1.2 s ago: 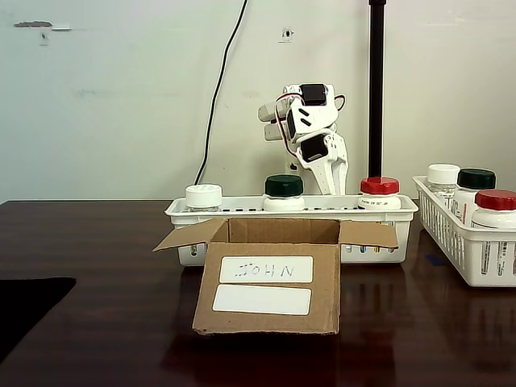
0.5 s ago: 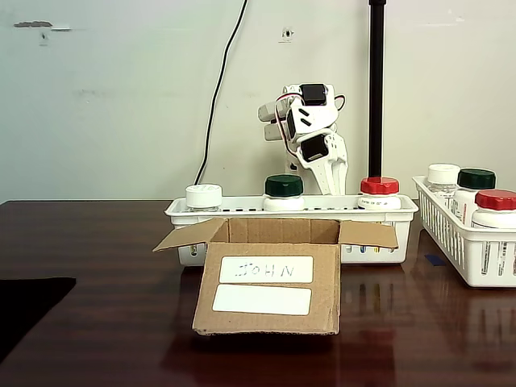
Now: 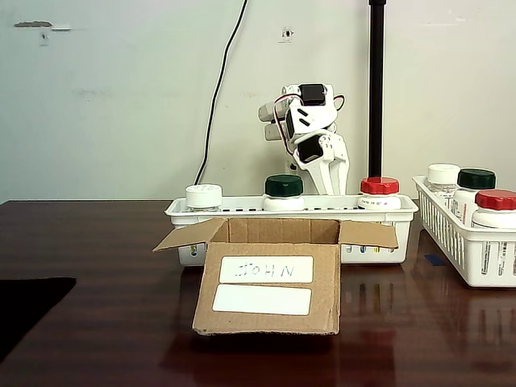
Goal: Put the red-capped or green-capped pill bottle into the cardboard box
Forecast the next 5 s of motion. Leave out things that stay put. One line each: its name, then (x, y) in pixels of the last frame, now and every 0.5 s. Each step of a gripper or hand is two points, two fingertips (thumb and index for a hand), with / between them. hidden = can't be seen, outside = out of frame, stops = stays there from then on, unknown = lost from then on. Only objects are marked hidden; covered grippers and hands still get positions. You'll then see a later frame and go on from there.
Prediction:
red-capped pill bottle: (379, 219) (379, 219) (379, 219) (379, 219) (379, 219) (379, 219) (379, 219) (373, 219) (370, 218) (367, 187) (359, 151)
green-capped pill bottle: (472, 211) (472, 211) (472, 211) (472, 211) (472, 211) (472, 211) (472, 211) (472, 211) (470, 211) (350, 213) (230, 218)
cardboard box: (272, 273) (272, 273) (272, 273) (272, 273) (272, 273) (272, 273) (272, 273) (272, 273) (272, 273) (266, 273) (259, 273)
white robot gripper: (330, 202)/(340, 200) (314, 190)/(324, 191) (304, 170)/(314, 171) (313, 137)/(347, 140) (331, 131)/(383, 134) (353, 168)/(404, 167) (355, 186)/(407, 184) (348, 198)/(402, 196) (350, 201)/(397, 199) (354, 169)/(398, 169) (350, 130)/(392, 132)
human hand: outside outside (205, 216)/(151, 238) (181, 191)/(145, 209) (138, 186)/(117, 197) (82, 212)/(64, 218) (56, 212)/(40, 219) (169, 134)/(150, 148) (414, 180)/(429, 176) (343, 196)/(372, 186) (218, 195)/(252, 185)

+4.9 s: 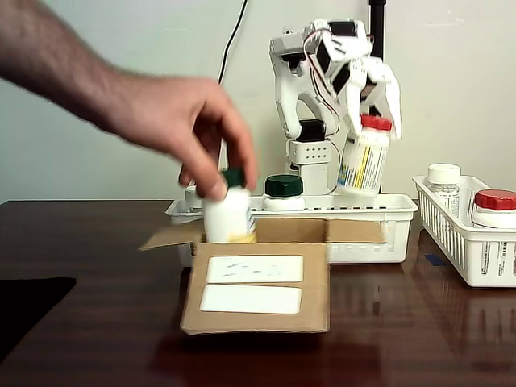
red-capped pill bottle: (365, 156) (335, 131) (305, 122) (277, 181) (280, 213) (284, 244) (267, 241) (242, 233) hidden hidden hidden
green-capped pill bottle: (230, 214) (230, 231) (230, 245) (230, 245) (228, 245) (228, 245) (219, 243) (190, 235) hidden hidden hidden
cardboard box: (260, 273) (256, 273) (252, 273) (252, 273) (252, 273) (252, 273) (242, 270) (127, 259) (4, 252) hidden hidden
white robot gripper: (357, 136)/(398, 138) (320, 104)/(365, 108) (283, 92)/(332, 96) (249, 155)/(302, 157) (250, 183)/(303, 184) (261, 178)/(310, 182) (290, 108)/(302, 109) (287, 126)/(297, 127) (302, 161)/(313, 162) (314, 182)/(327, 182) (323, 199)/(339, 198)
human hand: (218, 195)/(252, 185) outside outside outside outside outside (172, 213)/(164, 239) (142, 218)/(135, 239) outside outside outside

